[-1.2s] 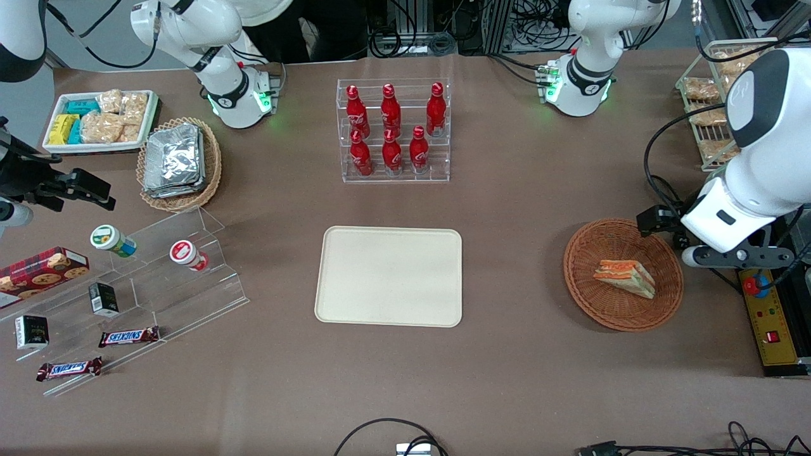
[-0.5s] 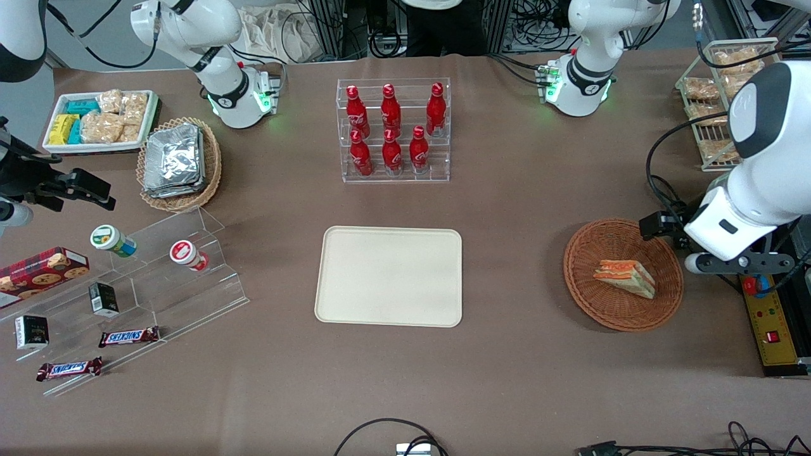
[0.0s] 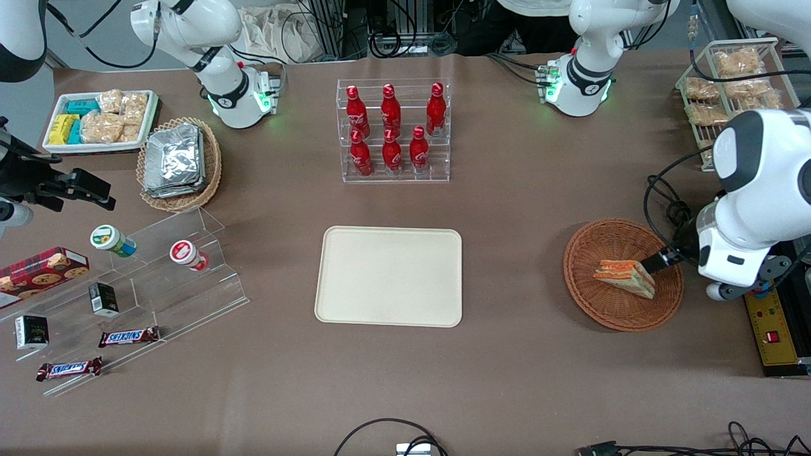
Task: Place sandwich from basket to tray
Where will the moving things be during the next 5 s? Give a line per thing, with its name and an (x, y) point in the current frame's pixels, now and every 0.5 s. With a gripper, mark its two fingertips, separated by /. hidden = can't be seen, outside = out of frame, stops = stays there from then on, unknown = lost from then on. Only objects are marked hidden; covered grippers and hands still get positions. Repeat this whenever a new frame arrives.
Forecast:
triangular sandwich: (626, 277) (626, 277) (626, 277) (626, 277) (627, 276) (630, 272) (633, 269) (589, 263) (520, 255) (460, 264) (445, 269)
gripper: (647, 265)/(685, 246) (640, 286)/(660, 255) (628, 292)/(639, 258) (634, 285)/(641, 251) (627, 278)/(634, 245) (625, 272)/(631, 249) (633, 267)/(638, 255) (624, 258)/(629, 252) (522, 232)/(530, 230) (447, 243)/(455, 243) (441, 263)/(448, 263)

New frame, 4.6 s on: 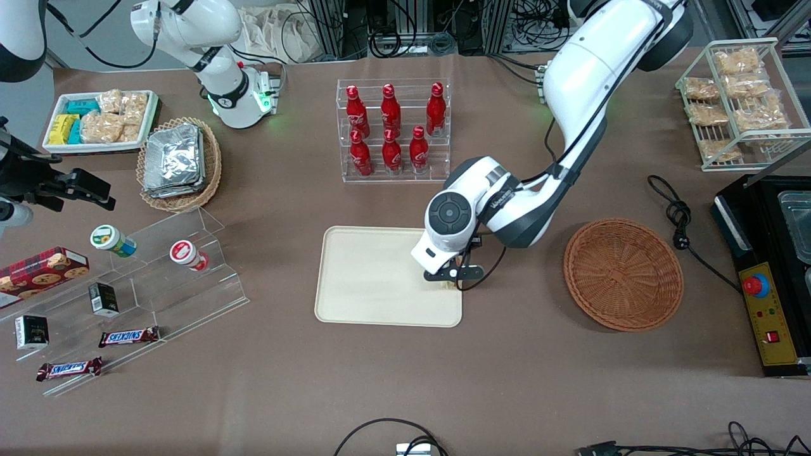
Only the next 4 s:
triangular sandwich: (451, 266) (443, 270) (436, 274) stops
gripper: (449, 248)/(456, 248) (437, 263)/(444, 263) (428, 264)/(451, 264) (450, 264)/(489, 261) (496, 234)/(536, 229) (547, 229)/(591, 222) (551, 223)/(595, 217) (615, 227)/(663, 226) unknown

